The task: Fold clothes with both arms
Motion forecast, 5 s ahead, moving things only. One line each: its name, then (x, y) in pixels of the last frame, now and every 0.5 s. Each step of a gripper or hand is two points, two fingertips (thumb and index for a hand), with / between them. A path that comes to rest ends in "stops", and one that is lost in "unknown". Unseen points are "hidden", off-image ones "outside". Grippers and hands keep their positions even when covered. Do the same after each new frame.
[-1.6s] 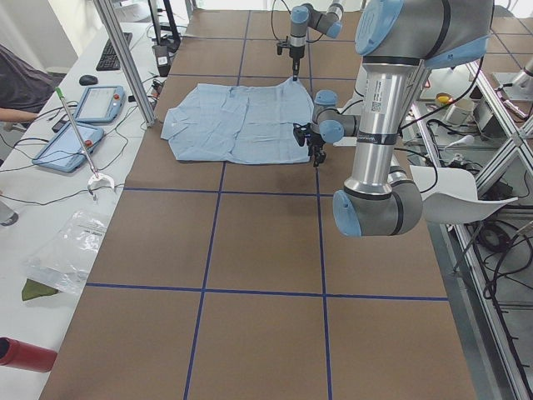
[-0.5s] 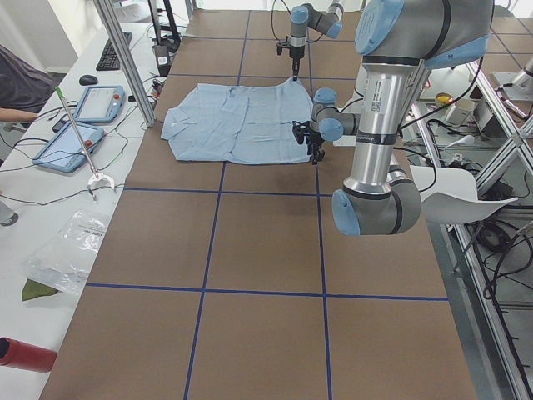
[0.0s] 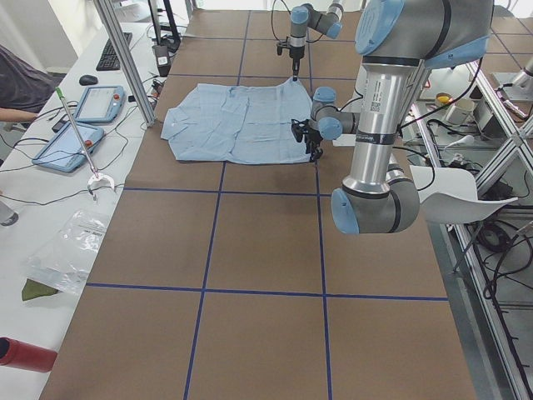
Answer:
light blue shirt: (241, 123) (241, 123) (241, 123) (241, 123) (240, 123) (239, 123) (235, 122) (226, 121) (220, 120) (213, 120) (208, 120)
robot's left gripper: (312, 162)/(308, 154) (310, 162)/(306, 155) (309, 161)/(306, 155) (309, 162)/(306, 156) (308, 162)/(306, 158) (304, 155)/(304, 155) (286, 145)/(286, 145) (261, 135)/(261, 135) (232, 129)/(232, 129) (201, 134)/(201, 134) (185, 138)/(185, 138)
robot's right gripper: (295, 81)/(295, 81) (295, 81)/(295, 81) (295, 81)/(295, 81) (295, 81)/(295, 81) (295, 81)/(295, 81) (294, 80)/(294, 80) (284, 72)/(284, 72) (269, 64)/(269, 64) (243, 62)/(243, 62) (216, 63)/(216, 63) (204, 69)/(204, 69)

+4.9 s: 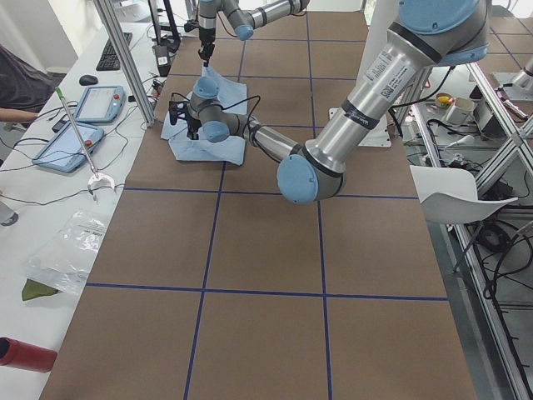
robot's left gripper: (187, 137)/(187, 137) (182, 144)/(182, 144) (181, 147)/(181, 147) (181, 149)/(180, 144) (183, 154)/(181, 135) (183, 152)/(183, 132) (183, 144)/(183, 123) (183, 141)/(184, 120) (190, 145)/(191, 124) (200, 148)/(199, 127) (205, 148)/(205, 127)
robot's right gripper: (205, 68)/(205, 68) (203, 72)/(203, 72) (203, 73)/(203, 73) (201, 77)/(205, 72) (191, 63)/(197, 56) (184, 43)/(190, 38) (188, 38)/(195, 33) (188, 33)/(194, 29) (192, 30)/(199, 27) (202, 33)/(209, 30) (213, 42)/(220, 37)

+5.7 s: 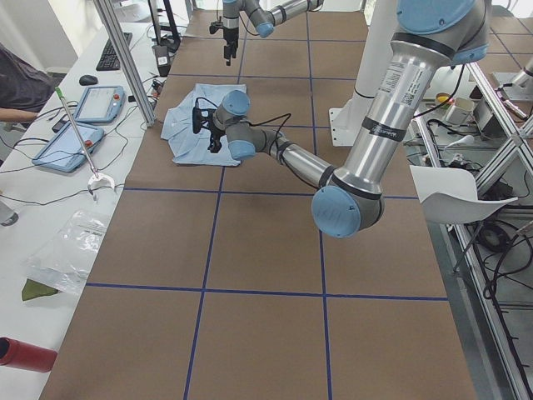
light blue shirt: (207, 125) (207, 125) (207, 125) (207, 125) (207, 125) (207, 125) (207, 125) (210, 123) (223, 114) (248, 101) (273, 95)
robot's left gripper: (210, 149)/(209, 127) (211, 148)/(210, 127) (211, 147)/(211, 126) (212, 147)/(211, 126) (212, 147)/(211, 126) (212, 147)/(211, 126) (212, 147)/(211, 126) (212, 146)/(211, 125) (213, 144)/(212, 123) (217, 140)/(216, 119) (218, 140)/(217, 119)
robot's right gripper: (229, 65)/(234, 58) (239, 80)/(242, 72) (242, 85)/(245, 77) (244, 88)/(246, 81) (246, 90)/(248, 83) (246, 89)/(247, 87) (246, 88)/(247, 87) (252, 81)/(253, 81) (268, 68)/(268, 68) (294, 64)/(294, 64) (325, 69)/(325, 69)

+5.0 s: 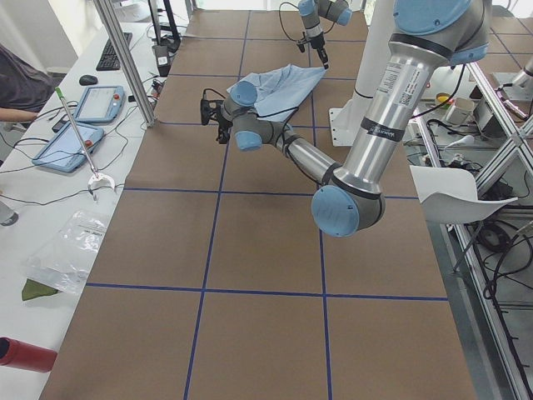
light blue shirt: (274, 95) (279, 95) (283, 96) (288, 96) stops
robot's left gripper: (218, 140)/(217, 119) (220, 140)/(219, 118) (232, 139)/(230, 118) (256, 133)/(252, 113) (265, 126)/(259, 109) (264, 131)/(258, 114) (269, 132)/(262, 116) (271, 134)/(264, 119) (275, 136)/(270, 122) stops
robot's right gripper: (327, 69)/(326, 69) (345, 72)/(345, 72) (322, 68)/(319, 65) (291, 51)/(290, 48) (282, 48)/(282, 45) (280, 47)/(280, 44) stops

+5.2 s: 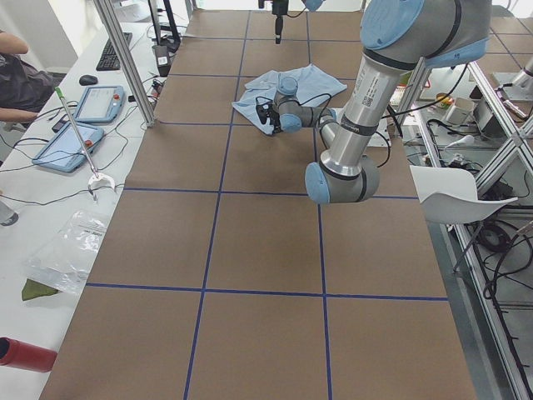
light blue shirt: (288, 96) (287, 96) (284, 97) (272, 105) (259, 112) (252, 115) (250, 116) stops
human hand on the right: outside outside (1, 109)/(2, 119) (3, 107)/(5, 117) (6, 106)/(7, 116) (9, 106)/(12, 115) (11, 107)/(16, 114) (9, 107)/(15, 113) (7, 105)/(12, 111) stops
robot's left gripper: (274, 133)/(271, 124) (273, 128)/(272, 128) (260, 127)/(260, 127) (236, 128)/(236, 128) (208, 126)/(208, 126) (196, 128)/(196, 128) (195, 128)/(195, 128) (195, 133)/(194, 124) (200, 140)/(199, 124) (210, 141)/(210, 122) (223, 133)/(222, 114)
robot's right gripper: (278, 45)/(279, 42) (278, 45)/(279, 42) (277, 44)/(278, 41) (275, 43)/(276, 40) (273, 41)/(275, 39) (271, 40)/(273, 37) (271, 40)/(272, 37) (270, 41)/(271, 38) (269, 49)/(270, 46) (274, 73)/(273, 66) (278, 95)/(276, 84)

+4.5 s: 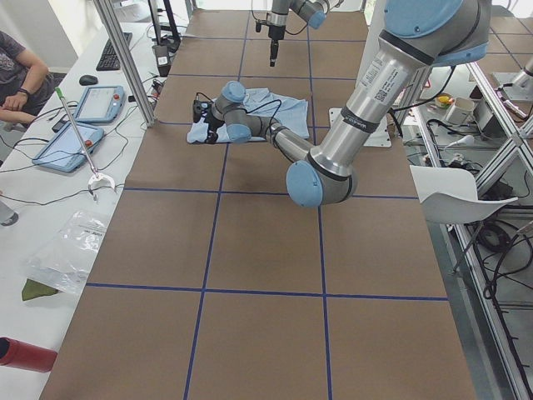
robot's left gripper: (210, 141)/(209, 123) (223, 133)/(222, 114) (226, 133)/(225, 114) (227, 133)/(226, 114) (228, 133)/(226, 114) (228, 132)/(226, 113) (228, 132)/(226, 113) (228, 131)/(226, 112) (229, 132)/(227, 113) (229, 133)/(228, 114) (248, 129)/(246, 110)
robot's right gripper: (274, 72)/(273, 65) (278, 94)/(276, 84) (286, 106)/(282, 94) (289, 109)/(284, 97) (290, 108)/(284, 96) (287, 107)/(281, 94) (281, 102)/(275, 89) (274, 91)/(268, 79) (266, 83)/(260, 72) (260, 86)/(254, 75) (259, 76)/(255, 66)

